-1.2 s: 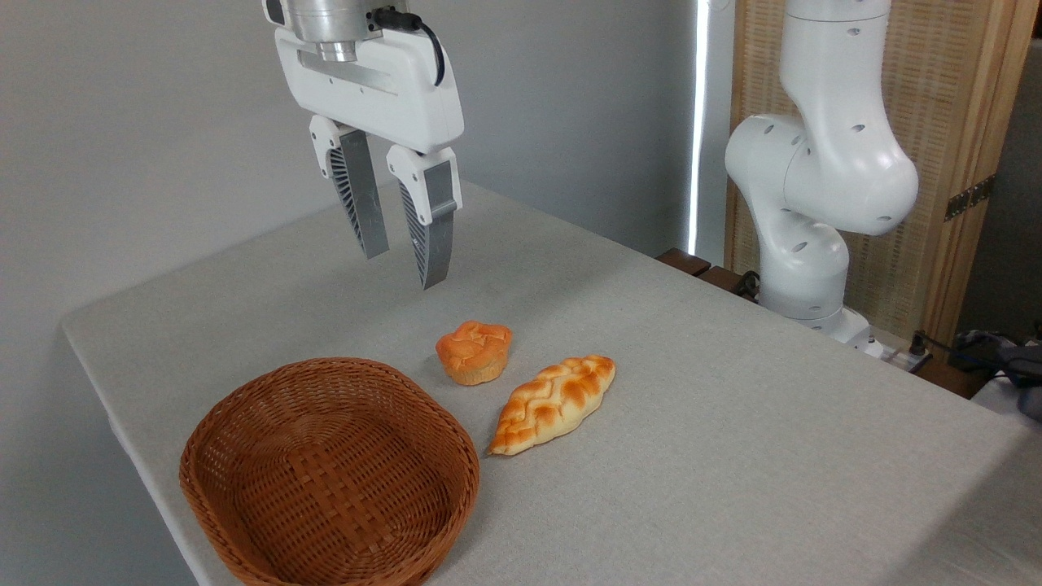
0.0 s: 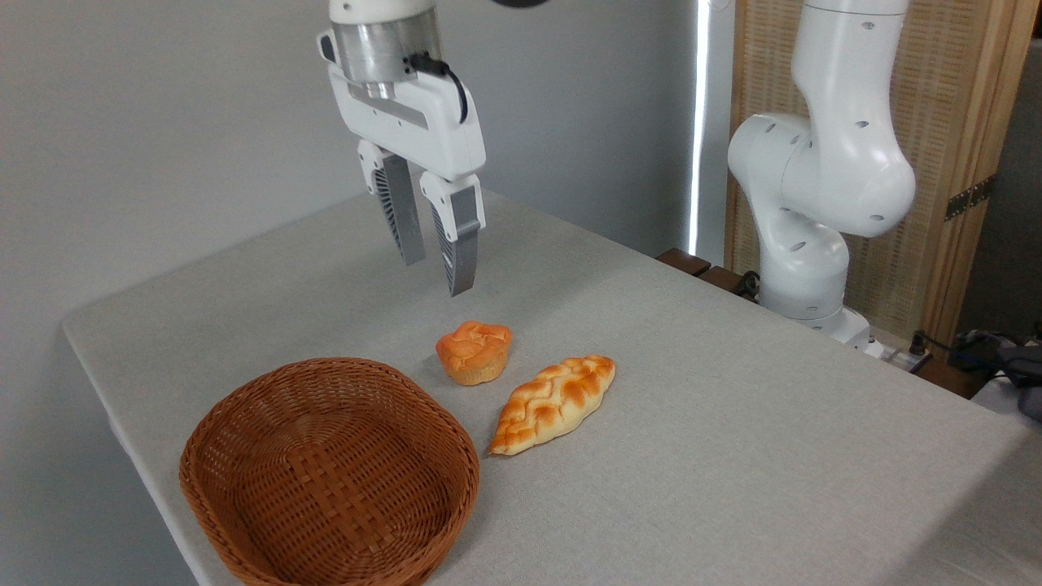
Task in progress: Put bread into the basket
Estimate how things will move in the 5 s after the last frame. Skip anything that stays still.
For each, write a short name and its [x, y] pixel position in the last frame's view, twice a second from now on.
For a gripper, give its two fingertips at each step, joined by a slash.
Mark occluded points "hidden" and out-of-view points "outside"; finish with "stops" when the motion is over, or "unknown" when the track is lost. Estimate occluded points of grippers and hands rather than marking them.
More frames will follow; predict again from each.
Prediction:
round orange bread roll: [474, 353] [474, 353] [474, 353] [473, 352] [472, 352] [462, 330] [436, 329] [390, 367] [345, 405] [317, 428] [317, 428]
robot gripper: [414, 260]/[461, 293] [441, 295]/[479, 328] [451, 319]/[487, 353] [453, 326]/[485, 358] [455, 332]/[482, 364] [445, 313]/[467, 338] [415, 304]/[436, 326] [363, 318]/[386, 348] [310, 332]/[336, 370] [306, 316]/[341, 356] [376, 256]/[427, 288]

